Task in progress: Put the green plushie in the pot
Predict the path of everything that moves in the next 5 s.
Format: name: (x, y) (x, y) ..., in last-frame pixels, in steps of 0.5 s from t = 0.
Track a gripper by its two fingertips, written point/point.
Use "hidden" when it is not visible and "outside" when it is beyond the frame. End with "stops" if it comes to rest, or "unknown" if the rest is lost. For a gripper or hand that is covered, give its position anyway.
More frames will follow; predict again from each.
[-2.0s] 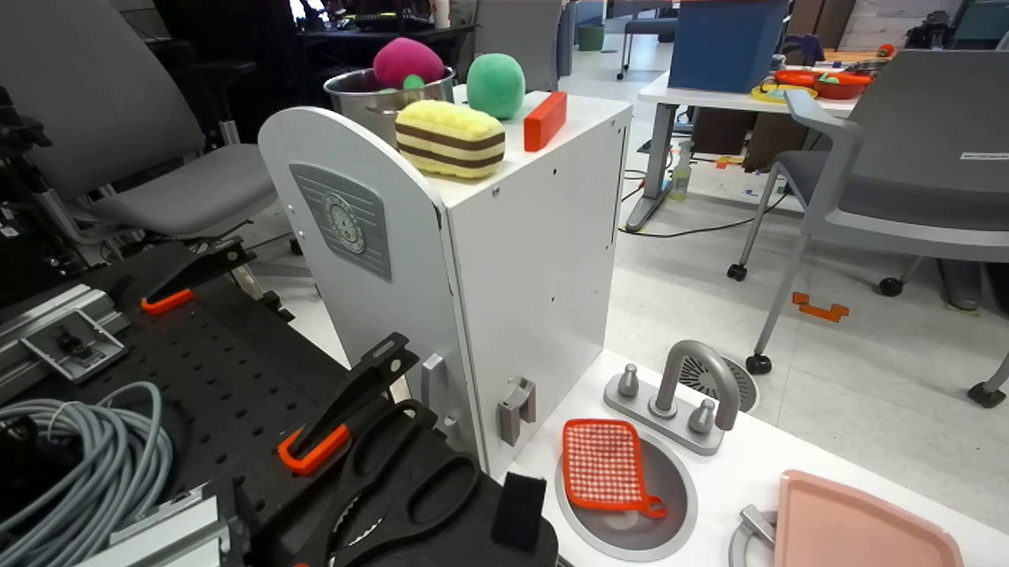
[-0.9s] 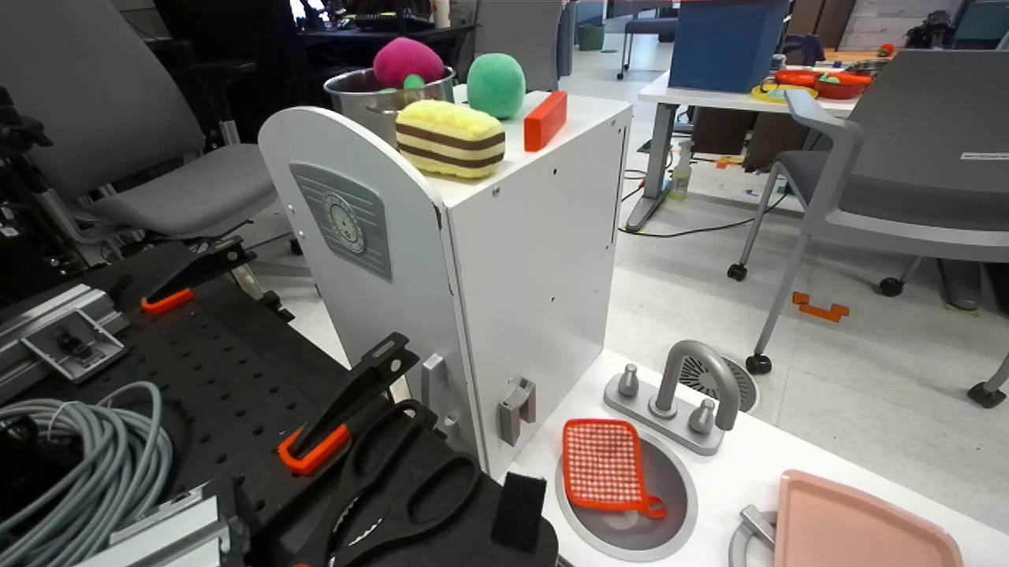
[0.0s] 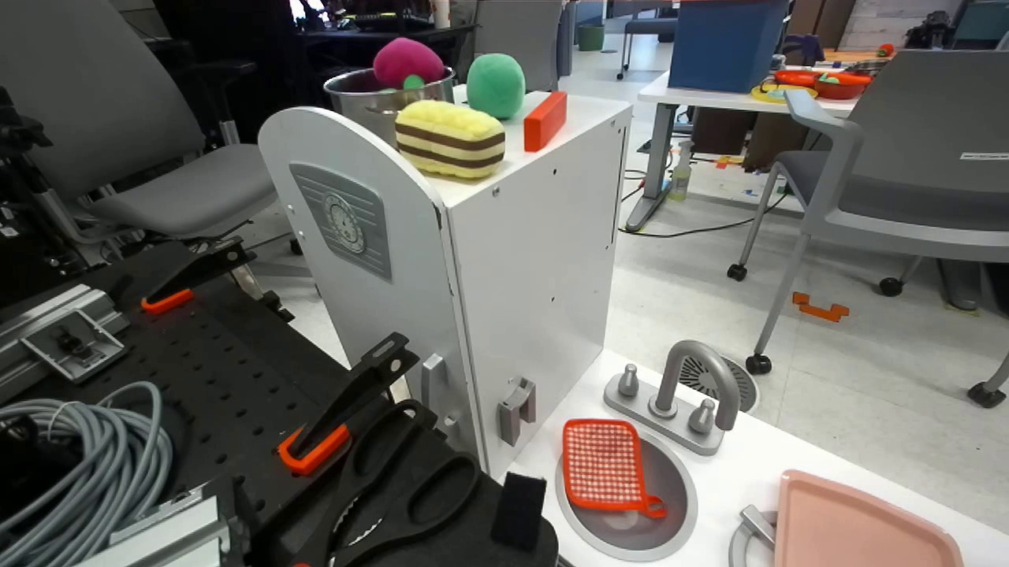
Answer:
green plushie: (495, 87) (495, 87) (495, 87) (495, 87) (496, 88) (497, 89) (488, 80) hidden hidden (396, 0) hidden
black robot gripper: outside (509, 25)/(489, 20) (506, 35)/(486, 28) (501, 51)/(483, 39) (497, 76)/(482, 56) (494, 90)/(484, 69) (485, 81)/(479, 66) outside outside outside outside

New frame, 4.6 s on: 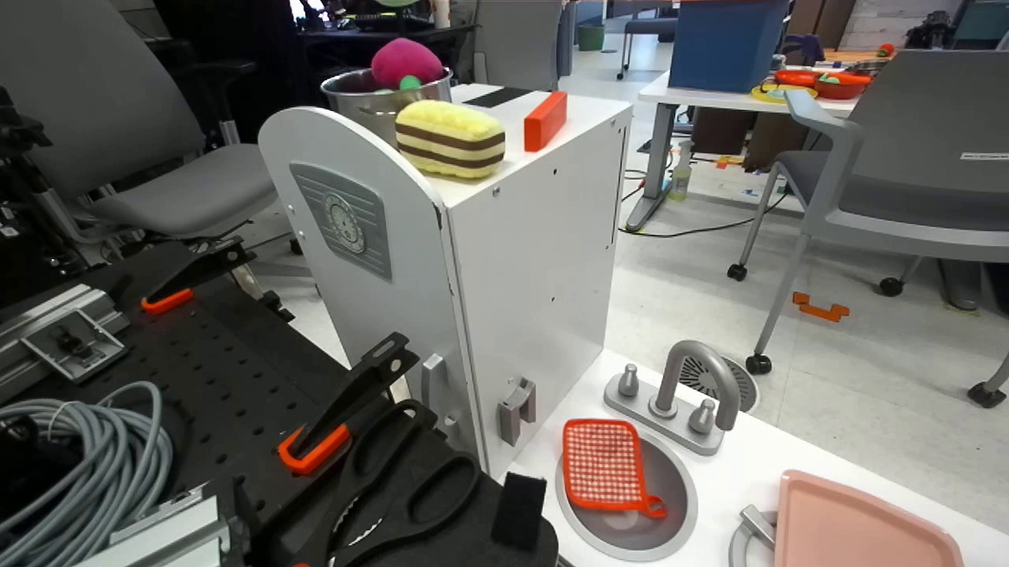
green plushie: (396, 0) hidden hidden hidden hidden (363, 3) (371, 27) (378, 51) (352, 55) stops

